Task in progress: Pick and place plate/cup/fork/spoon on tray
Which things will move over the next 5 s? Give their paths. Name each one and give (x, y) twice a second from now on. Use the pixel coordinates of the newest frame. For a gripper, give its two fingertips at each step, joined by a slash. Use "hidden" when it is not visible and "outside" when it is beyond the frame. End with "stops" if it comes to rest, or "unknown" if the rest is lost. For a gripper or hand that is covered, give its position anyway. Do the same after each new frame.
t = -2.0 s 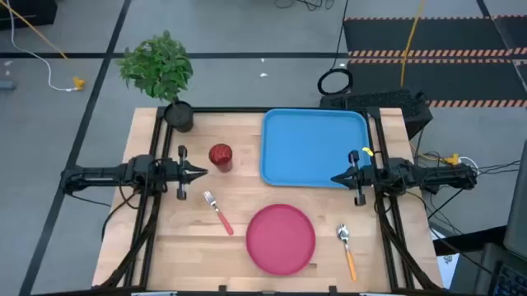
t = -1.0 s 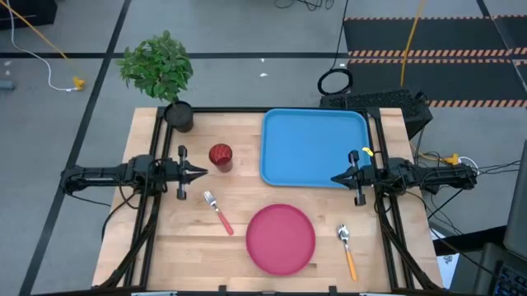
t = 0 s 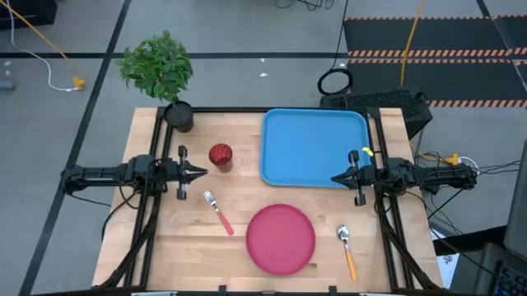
robot's left gripper: (208, 172)/(208, 174) (208, 172)/(208, 174) (208, 172)/(208, 174) (208, 172)/(208, 174) (208, 172)/(208, 173) (207, 170)/(207, 172) (204, 166)/(204, 168) (194, 157)/(194, 159) (210, 168)/(209, 170) (238, 181)/(237, 183) (229, 165)/(230, 168)
robot's right gripper: (330, 181)/(330, 181) (330, 181)/(330, 181) (330, 181)/(330, 181) (331, 180)/(331, 180) (351, 162)/(351, 162) (346, 135)/(346, 135) (324, 126)/(324, 126) (313, 149)/(313, 149) (308, 176)/(308, 176) stops

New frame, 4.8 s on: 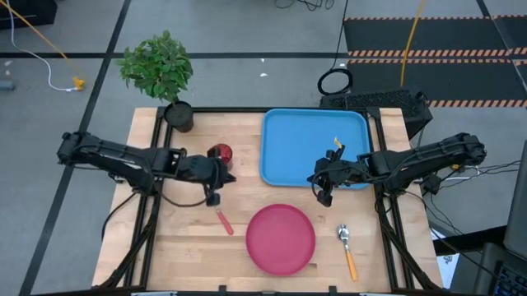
red translucent cup: (221, 158) (221, 158) (221, 158) (221, 158) (221, 158) (223, 159) (235, 161) (250, 164) (263, 172) (266, 175) (267, 176)
robot's left gripper: (236, 177)/(236, 179) (222, 156)/(225, 163) (219, 155)/(225, 165) (220, 154)/(227, 166) (222, 157)/(228, 167) (227, 167)/(227, 168) (236, 168)/(236, 169) (251, 180)/(251, 181) (262, 185)/(261, 185) (264, 188)/(264, 188) (266, 187)/(265, 188)
robot's right gripper: (307, 180)/(307, 180) (305, 179)/(305, 179) (303, 179)/(303, 179) (301, 178)/(301, 178) (299, 177)/(299, 177) (296, 176)/(296, 176) (286, 174)/(286, 174) (265, 188)/(265, 186) (268, 189)/(268, 179) (273, 190)/(272, 180) (273, 190)/(271, 181)

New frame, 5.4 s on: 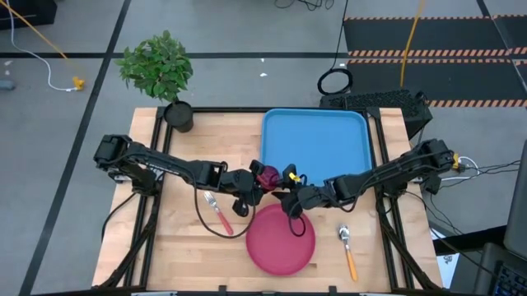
red translucent cup: (268, 177) (269, 177) (269, 177) (270, 176) (273, 173) (273, 171) (280, 155) (320, 125) hidden hidden (353, 117)
robot's left gripper: (268, 191)/(267, 192) (269, 191)/(268, 192) (269, 191)/(268, 192) (269, 190)/(269, 191) (275, 185)/(274, 189) (272, 171)/(272, 175) (257, 155)/(258, 160) (251, 153)/(252, 158) (262, 150)/(263, 154) stops
robot's right gripper: (273, 190)/(272, 181) (275, 190)/(274, 185) (276, 192)/(275, 185) (276, 189)/(275, 184) (276, 186)/(276, 186) (274, 183)/(273, 183) (280, 167)/(280, 167) (315, 137)/(315, 137) (340, 115)/(340, 115) (346, 114)/(346, 113) (345, 115)/(345, 115)

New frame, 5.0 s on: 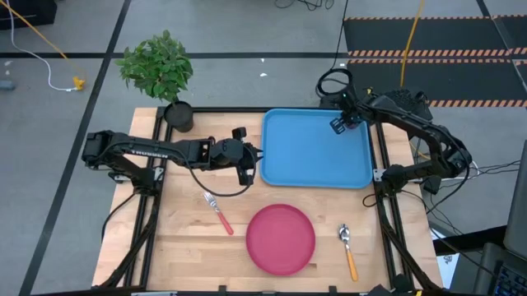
robot's left gripper: (263, 151)/(263, 156) (263, 151)/(264, 155) (263, 151)/(264, 155) (263, 151)/(264, 155) (268, 164)/(268, 169) (269, 184)/(269, 189) (268, 192)/(268, 197) (267, 195)/(267, 201) (266, 200)/(266, 206) stops
robot's right gripper: (345, 115)/(345, 115) (346, 117)/(347, 117) (344, 116)/(346, 115) (343, 112)/(348, 109) (335, 139)/(338, 133) (319, 195)/(318, 188) (319, 249)/(316, 242) (312, 268)/(308, 261) (310, 265)/(308, 262) stops

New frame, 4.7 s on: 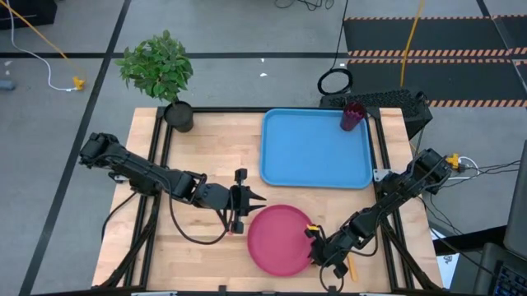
pink plate: (282, 240) (286, 237) (287, 231) (287, 224) (288, 214) (294, 195) (304, 168) (315, 147) (323, 142) stops
robot's left gripper: (266, 200)/(266, 205) (266, 200)/(266, 205) (266, 200)/(266, 205) (265, 203)/(265, 208) (265, 204)/(265, 209) (265, 204)/(265, 209) (263, 204)/(263, 209) (264, 196)/(263, 201) (265, 190)/(265, 195) stops
robot's right gripper: (311, 264)/(308, 258) (310, 261)/(310, 260) (305, 272)/(305, 272) (304, 265)/(304, 265) (305, 247)/(305, 247) (305, 230)/(305, 230) (303, 201)/(303, 201) (310, 172)/(310, 172) (312, 166)/(312, 166) (313, 163)/(313, 163) (314, 162)/(314, 162)

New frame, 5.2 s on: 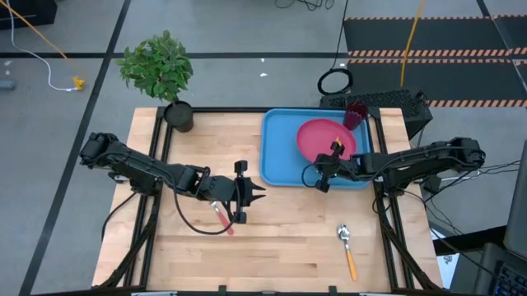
robot's left gripper: (266, 189)/(266, 195) (266, 189)/(266, 195) (266, 189)/(266, 195) (266, 189)/(266, 195) (265, 191)/(265, 196) (252, 204)/(253, 209) (230, 215)/(232, 218) (232, 227)/(234, 230) (235, 226)/(239, 228) (222, 220)/(226, 221) (216, 217)/(226, 217)
robot's right gripper: (314, 163)/(314, 163) (313, 166)/(313, 166) (314, 167)/(314, 166) (315, 169)/(316, 166) (313, 170)/(315, 165) (309, 166)/(311, 161) (304, 161)/(306, 155) (303, 167)/(304, 162) (306, 180)/(307, 174) (304, 179)/(305, 173) (302, 175)/(303, 169)

